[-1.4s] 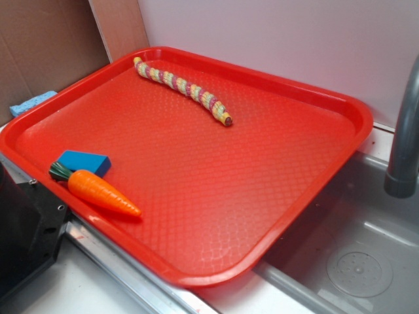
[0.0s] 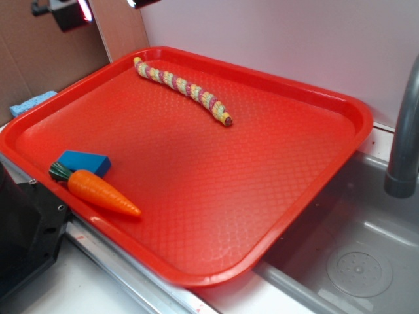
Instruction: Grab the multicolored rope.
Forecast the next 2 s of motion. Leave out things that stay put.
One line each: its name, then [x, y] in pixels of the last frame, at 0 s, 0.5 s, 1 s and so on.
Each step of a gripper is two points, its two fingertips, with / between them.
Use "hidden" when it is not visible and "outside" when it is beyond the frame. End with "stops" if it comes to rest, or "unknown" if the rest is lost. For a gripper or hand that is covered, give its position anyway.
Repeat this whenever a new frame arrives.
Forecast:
robot's right gripper: [86, 27]/[141, 8] [135, 68]/[178, 48] [159, 93]/[196, 76] [172, 92]/[192, 82] [168, 86]/[185, 82]

